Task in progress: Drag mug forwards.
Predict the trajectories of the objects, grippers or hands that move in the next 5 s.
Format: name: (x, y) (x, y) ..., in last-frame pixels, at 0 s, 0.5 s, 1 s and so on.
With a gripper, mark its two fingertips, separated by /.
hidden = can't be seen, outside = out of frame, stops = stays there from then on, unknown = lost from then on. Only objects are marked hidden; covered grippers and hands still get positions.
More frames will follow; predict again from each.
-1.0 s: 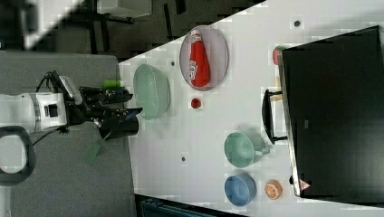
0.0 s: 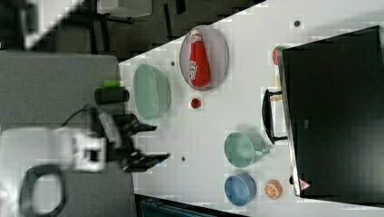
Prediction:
green mug: (245, 149) (245, 149) (245, 149) (245, 149) (245, 151) (244, 137) (243, 120) (243, 101) (244, 82) (243, 75) (243, 73)
black robot gripper: (157, 127)/(170, 155) (190, 125)/(198, 152) (223, 123)/(226, 149) (251, 122)/(250, 145) (249, 130)/(247, 138) (250, 116)/(247, 123) (252, 99)/(247, 106) (250, 79)/(247, 86) (247, 59)/(246, 65) (244, 54)/(245, 62) (232, 52)/(234, 69)

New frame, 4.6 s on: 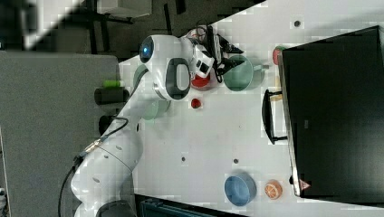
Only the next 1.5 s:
black robot gripper: (244, 52)/(245, 61) (227, 52)/(230, 71) (206, 55)/(212, 81) (169, 66)/(181, 90)

